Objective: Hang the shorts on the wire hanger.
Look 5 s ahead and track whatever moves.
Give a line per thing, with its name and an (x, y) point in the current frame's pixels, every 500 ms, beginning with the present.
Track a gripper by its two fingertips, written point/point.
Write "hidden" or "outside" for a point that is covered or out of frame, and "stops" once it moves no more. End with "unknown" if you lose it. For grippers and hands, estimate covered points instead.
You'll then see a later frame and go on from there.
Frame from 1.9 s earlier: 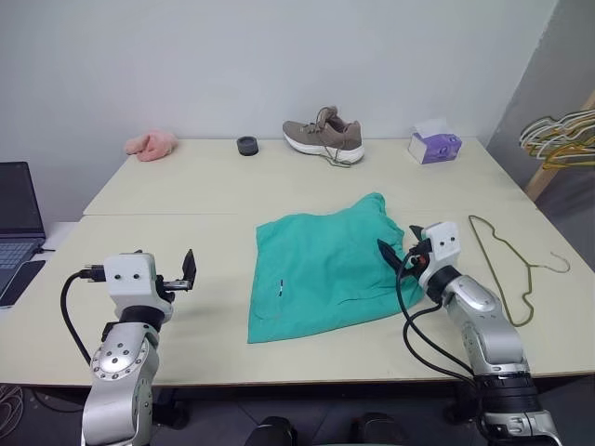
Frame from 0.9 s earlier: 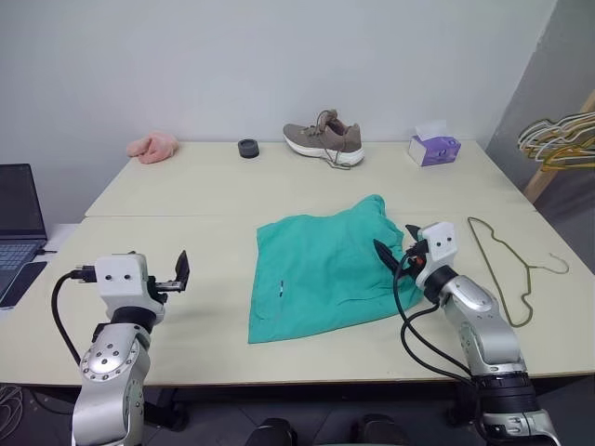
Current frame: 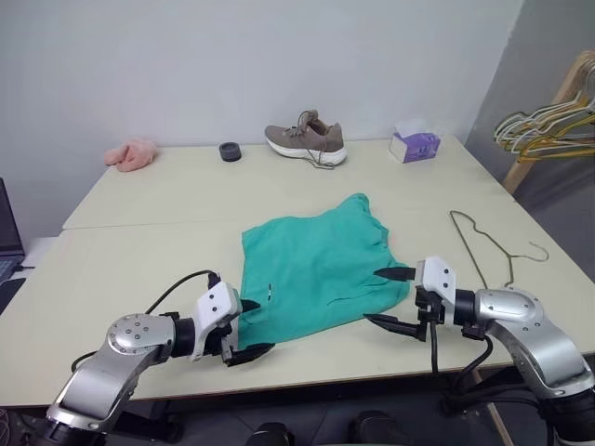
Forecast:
teal shorts: (318, 272) (318, 272) (318, 262) (314, 249) (307, 242) (298, 235) (286, 204) (240, 51) (258, 232) (274, 290) (278, 305)
olive green wire hanger: (493, 258) (493, 258) (487, 256) (481, 253) (479, 252) (478, 252) (475, 249) (457, 238) (456, 240) (474, 250) (479, 253)
left gripper: (261, 305)/(275, 344) (265, 306)/(271, 346) (261, 293)/(264, 307) (253, 275)/(256, 281) (241, 265)/(245, 271) (232, 228)/(235, 232) (216, 156)/(218, 160) outside (184, 338)/(187, 342) (196, 368)/(200, 377) (202, 384)/(207, 401)
right gripper: (363, 315)/(373, 272) (365, 321)/(374, 277) (375, 311)/(381, 270) (374, 288)/(376, 267) (367, 267)/(367, 261) (357, 230)/(358, 225) (345, 162)/(346, 158) (339, 7)/(341, 3) (328, 248)/(330, 244) (354, 330)/(354, 324) (369, 358)/(361, 343)

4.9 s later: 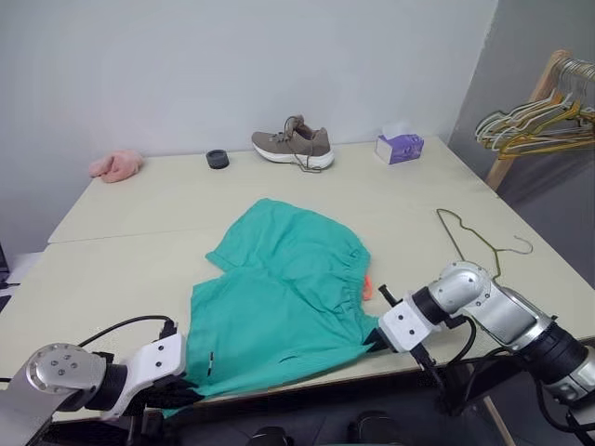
teal shorts: (278, 302) (279, 316) (282, 321) (269, 327) (264, 329) stops
olive green wire hanger: (479, 253) (481, 253) (484, 253) (463, 244) (454, 243) (442, 252) (406, 231) (356, 211) (306, 211) (292, 214) (287, 220)
left gripper: (199, 386)/(205, 397) (213, 379)/(216, 418) (249, 272)/(264, 314) (274, 243)/(286, 287) (282, 243)/(291, 290) (280, 242)/(290, 289) (246, 224)/(265, 255) (229, 221)/(252, 241) (253, 246)/(271, 267) (270, 260)/(277, 270) (266, 268)/(269, 272)
right gripper: (365, 351)/(363, 343) (385, 387)/(357, 344) (383, 264)/(398, 235) (444, 266)/(443, 243) (459, 268)/(457, 259) (462, 273)/(462, 268) (437, 236)/(437, 231) (394, 199)/(393, 195) (346, 188)/(346, 183) (332, 188)/(333, 183) (336, 215)/(342, 190)

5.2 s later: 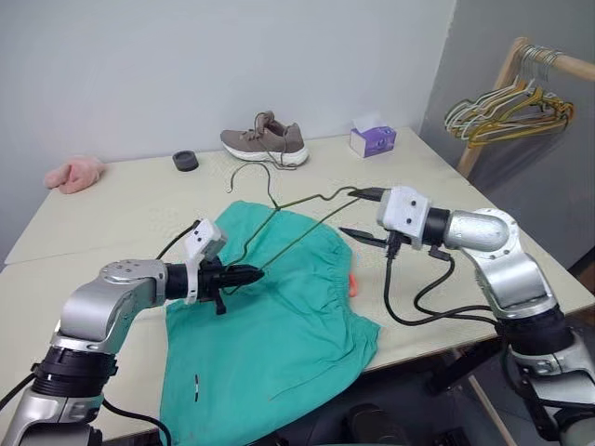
olive green wire hanger: (285, 223) (287, 249) (291, 257) (298, 267) (317, 270) (367, 258) (385, 265) (393, 269) (381, 277) (360, 270) (344, 249)
left gripper: (262, 270)/(265, 274) (244, 280)/(247, 283) (246, 281)/(249, 285) (250, 280)/(253, 289) (248, 257)/(256, 283) (209, 244)/(227, 270) (215, 250)/(232, 279) (218, 255)/(235, 284) (204, 247)/(225, 275) (202, 242)/(224, 270) (200, 240)/(224, 266)
right gripper: (338, 228)/(347, 193) (358, 262)/(363, 217) (346, 278)/(344, 250) (343, 274)/(344, 269) (366, 282)/(367, 277) (407, 294)/(408, 290) (417, 313)/(418, 309) (422, 326)/(423, 322) (412, 331)/(413, 327) (384, 322)/(386, 319) (358, 295)/(360, 291)

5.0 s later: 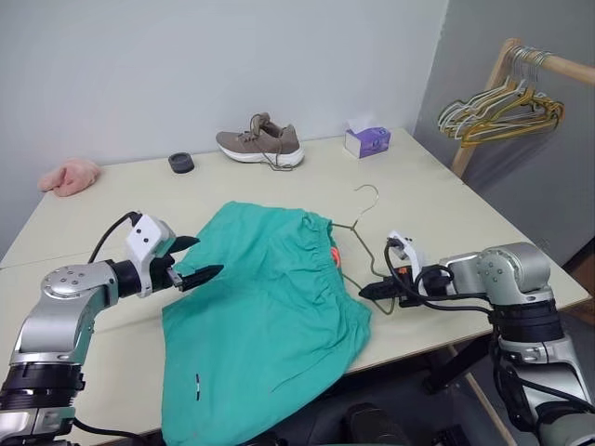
olive green wire hanger: (344, 249) (321, 237) (292, 248) (279, 252) (299, 251) (304, 252) (291, 256) (291, 254) (297, 241) (294, 235) (287, 225)
left gripper: (200, 240)/(224, 266) (210, 219)/(233, 248) (234, 212)/(248, 252) (238, 230)/(246, 269) (231, 228)/(242, 265) (248, 221)/(257, 263) (244, 242)/(254, 269) (251, 266)/(255, 269) (249, 263)/(253, 266) (247, 261)/(251, 264) (244, 256)/(246, 259)
right gripper: (358, 295)/(360, 291) (358, 273)/(359, 269) (346, 270)/(348, 266) (338, 268)/(339, 264) (354, 269)/(356, 266) (359, 270)/(361, 266) (350, 272)/(351, 268) (350, 270)/(351, 256) (412, 329)/(406, 286) (341, 330)/(355, 297) (338, 311)/(340, 308)

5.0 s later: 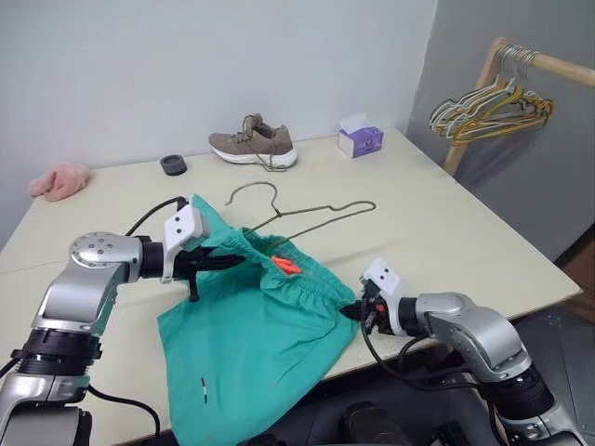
teal shorts: (252, 323) (282, 317) (290, 316) (293, 319) (297, 321) (299, 322) (302, 322) (321, 320) (367, 311) (449, 282) (549, 232)
olive green wire hanger: (287, 225) (290, 242) (291, 250) (294, 260) (297, 269) (305, 269) (311, 269) (336, 260) (397, 252) (492, 240) hidden
left gripper: (244, 256)/(246, 259) (234, 284)/(237, 288) (230, 290)/(234, 293) (232, 293)/(236, 296) (233, 295)/(237, 299) (242, 294)/(246, 298) (248, 291)/(252, 294) (231, 240)/(242, 259) (248, 221)/(265, 248) (344, 222)/(356, 261) (413, 191)/(429, 240)
right gripper: (338, 311)/(340, 308) (365, 269)/(367, 266) (368, 265)/(371, 254) (362, 275)/(366, 253) (355, 285)/(361, 251) (349, 292)/(355, 257) (347, 285)/(350, 274) (368, 285)/(369, 282) (418, 289)/(420, 285) (494, 284)/(496, 281) outside

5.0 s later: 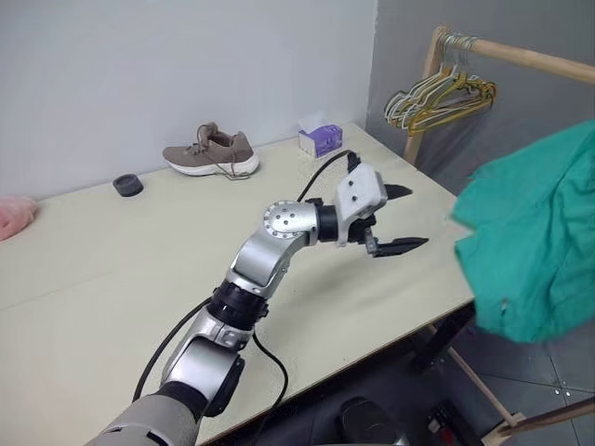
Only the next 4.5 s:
teal shorts: (549, 232) (567, 227) (576, 231) (581, 238) (581, 239) (584, 245) (589, 259) (587, 267) (577, 278) (581, 283)
left gripper: (413, 191)/(429, 240) (448, 178)/(469, 228) (476, 169)/(503, 219) (497, 163)/(528, 214) (504, 162)/(534, 214) (510, 159)/(540, 214) (514, 161)/(543, 218) (515, 164)/(543, 220) (396, 174)/(427, 209) (233, 196)/(271, 199)

